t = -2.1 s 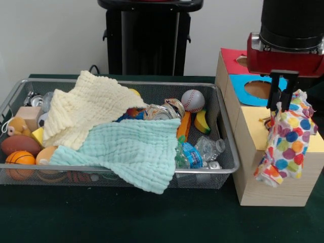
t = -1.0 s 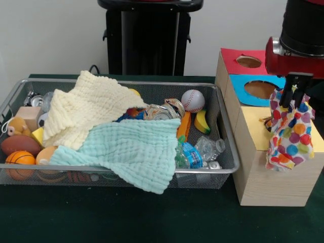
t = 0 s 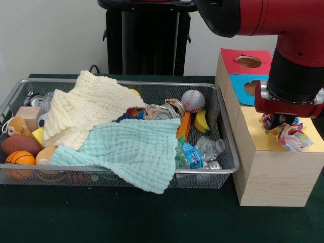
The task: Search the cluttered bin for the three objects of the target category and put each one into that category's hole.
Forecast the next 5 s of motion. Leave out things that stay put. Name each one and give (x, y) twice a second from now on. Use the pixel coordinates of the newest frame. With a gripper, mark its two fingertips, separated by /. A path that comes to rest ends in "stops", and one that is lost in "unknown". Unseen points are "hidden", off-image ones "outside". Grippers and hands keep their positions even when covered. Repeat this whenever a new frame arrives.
gripper: (273, 138)/(273, 138) (274, 142)/(274, 142) (273, 154)/(273, 154) (273, 153)/(273, 153) (273, 153)/(273, 153) (273, 153)/(272, 153) (272, 153)/(272, 153) (272, 153)/(272, 153) (271, 152)/(271, 152) (270, 145)/(270, 145) (269, 142)/(269, 142)

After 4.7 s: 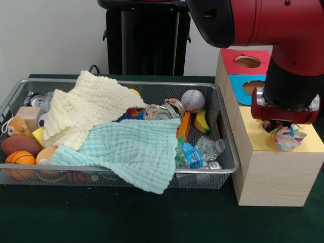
polka-dot crumpled paper: (285, 134) (286, 134) (286, 133) (286, 132) (286, 131) (286, 129) stops
gripper: (270, 143)/(270, 143) (269, 142)/(269, 142) (269, 140)/(269, 140) (274, 140)/(269, 139) (274, 139)/(269, 138) (279, 132)/(272, 131) (291, 117)/(266, 115) (297, 102)/(269, 100) (309, 114)/(278, 113) (304, 145)/(292, 145) (299, 154)/(299, 154)

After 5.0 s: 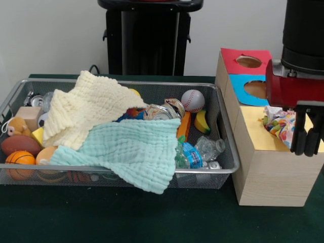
gripper: (299, 154)/(299, 154) (303, 147)/(303, 147) (299, 137)/(299, 137) (290, 142)/(290, 142) (277, 146)/(277, 146) (266, 140)/(266, 140) (265, 135)/(265, 135) (281, 133)/(281, 133) (282, 135)/(282, 135) (279, 147)/(279, 147) (274, 153)/(274, 153)

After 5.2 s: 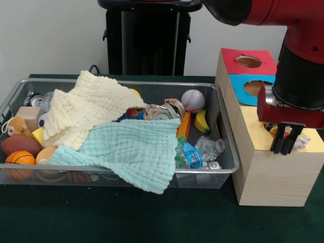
gripper: (277, 153)/(277, 153) (297, 147)/(297, 147) (297, 145)/(297, 145) (270, 148)/(270, 148) (265, 144)/(265, 144) (265, 136)/(265, 136) (270, 135)/(270, 135) (280, 137)/(280, 137) (283, 139)/(283, 139) stops

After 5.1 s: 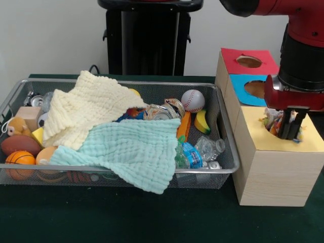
polka-dot crumpled paper: (283, 125) (282, 124) (282, 125) (284, 132) (286, 135) (285, 133) (285, 124) (286, 114) stops
gripper: (283, 138)/(283, 138) (281, 133)/(281, 133) (281, 135)/(281, 135) (278, 155)/(278, 155) (279, 158)/(279, 158) (279, 156)/(279, 156) (281, 120)/(281, 120) (302, 69)/(302, 69) (301, 51)/(301, 51) (287, 63)/(287, 63) (279, 89)/(279, 89)

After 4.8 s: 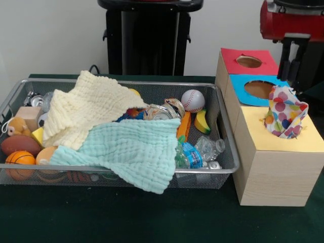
polka-dot crumpled paper: (286, 114) (286, 114) (286, 114) (286, 115) (285, 116) (283, 123) (281, 131) hidden hidden hidden hidden
gripper: (285, 74)/(285, 74) (275, 93)/(275, 93) (269, 101)/(269, 101) (277, 100)/(277, 100) (287, 101)/(287, 101) (280, 115)/(280, 115) (271, 136)/(271, 136) (267, 147)/(267, 147) (268, 155)/(268, 155) (270, 160)/(270, 160) (270, 160)/(270, 160)

